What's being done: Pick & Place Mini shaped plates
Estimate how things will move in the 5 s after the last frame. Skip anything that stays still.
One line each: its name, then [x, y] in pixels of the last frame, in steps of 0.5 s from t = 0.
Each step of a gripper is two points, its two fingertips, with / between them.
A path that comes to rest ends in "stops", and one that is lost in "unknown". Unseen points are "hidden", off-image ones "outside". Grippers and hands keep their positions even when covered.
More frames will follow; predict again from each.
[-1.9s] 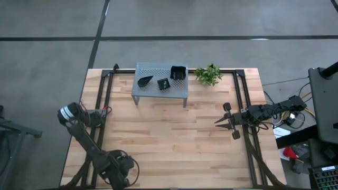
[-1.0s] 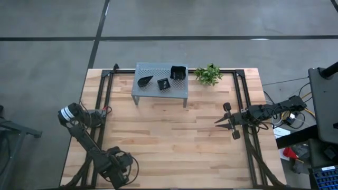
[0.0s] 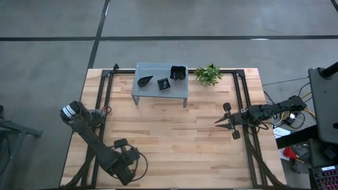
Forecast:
black square mini plate: hidden [155, 134] [161, 107] [164, 87] hidden hidden hidden hidden [163, 83] stops
robot's left gripper: [133, 159]/[133, 159] [151, 141]/[151, 141] [161, 110]/[161, 110] [163, 91]/[163, 91] [160, 80]/[160, 80] [163, 81]/[163, 81] [163, 81]/[163, 81] [163, 80]/[165, 84] [165, 98]/[166, 98] [161, 124]/[161, 124] [142, 121]/[142, 121]

